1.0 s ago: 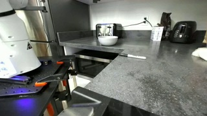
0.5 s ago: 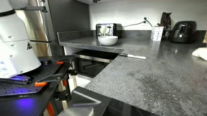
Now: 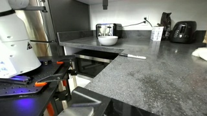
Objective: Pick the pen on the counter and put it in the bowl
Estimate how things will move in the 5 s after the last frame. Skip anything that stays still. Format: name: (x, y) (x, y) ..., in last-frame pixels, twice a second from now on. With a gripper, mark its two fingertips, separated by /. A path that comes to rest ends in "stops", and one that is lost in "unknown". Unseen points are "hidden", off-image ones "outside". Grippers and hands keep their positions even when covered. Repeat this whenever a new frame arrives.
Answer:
white marker pen with black cap: (133, 56) (133, 56) (133, 56) (133, 56) (133, 56) (133, 56) (134, 53) (128, 39) (119, 31) (114, 32) (112, 35)
gripper: (106, 7)/(106, 10) (124, 35)/(126, 33) (138, 49)/(138, 43) (143, 56)/(143, 51) (145, 57)/(144, 52) (141, 58)/(141, 56) (142, 57)/(142, 56) (137, 38)/(137, 37) (124, 30)/(124, 30) (119, 32)/(119, 32) (117, 35)/(117, 35)

